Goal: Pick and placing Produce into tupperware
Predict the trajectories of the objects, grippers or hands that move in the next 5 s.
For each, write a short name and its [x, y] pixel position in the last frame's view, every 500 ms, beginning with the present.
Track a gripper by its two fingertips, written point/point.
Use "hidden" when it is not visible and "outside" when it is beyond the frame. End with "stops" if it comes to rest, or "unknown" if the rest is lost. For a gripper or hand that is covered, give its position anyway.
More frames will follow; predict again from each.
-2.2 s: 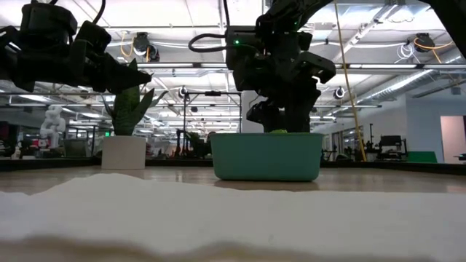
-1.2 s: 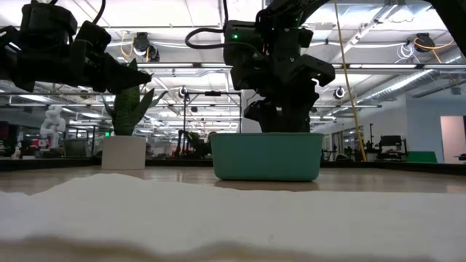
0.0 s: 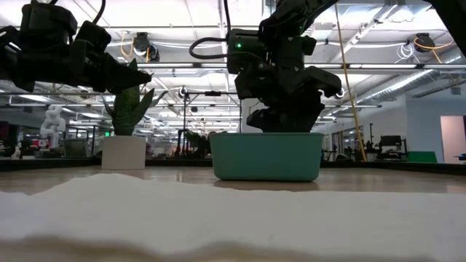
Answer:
robot's left gripper: [152, 78]/[152, 77] [152, 78]/[152, 77] [152, 78]/[152, 77] [152, 78]/[152, 77] [152, 78]/[152, 77] [152, 78]/[152, 77] [152, 78]/[152, 77] [152, 78]/[152, 77] [154, 76]/[154, 76] [144, 62]/[144, 62] [131, 58]/[131, 58]
robot's right gripper: [294, 154]/[278, 161] [292, 153]/[277, 160] [293, 161]/[278, 166] [291, 161]/[276, 167] [294, 163]/[277, 168] [297, 166]/[279, 169] [288, 145]/[272, 147] [280, 136]/[272, 137] [272, 94]/[272, 95] [276, 30]/[276, 30] [309, 20]/[309, 20]

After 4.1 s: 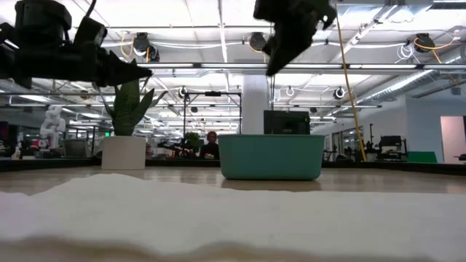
robot's left gripper: [153, 72]/[153, 72] [141, 60]/[141, 60] [129, 57]/[129, 57] [119, 51]/[119, 50] [118, 49]/[118, 49] [118, 52]/[118, 52] [119, 52]/[119, 52] [119, 57]/[119, 56] [118, 61]/[118, 61] [116, 54]/[116, 54] [117, 54]/[116, 54]
robot's right gripper: [270, 80]/[270, 80] [283, 25]/[283, 25] [315, 15]/[315, 15] [343, 28]/[343, 28] [343, 28]/[343, 28] [358, 17]/[358, 17] [361, 30]/[361, 30] [363, 35]/[363, 35] [366, 40]/[366, 40] [366, 34]/[366, 34] [366, 38]/[366, 38]

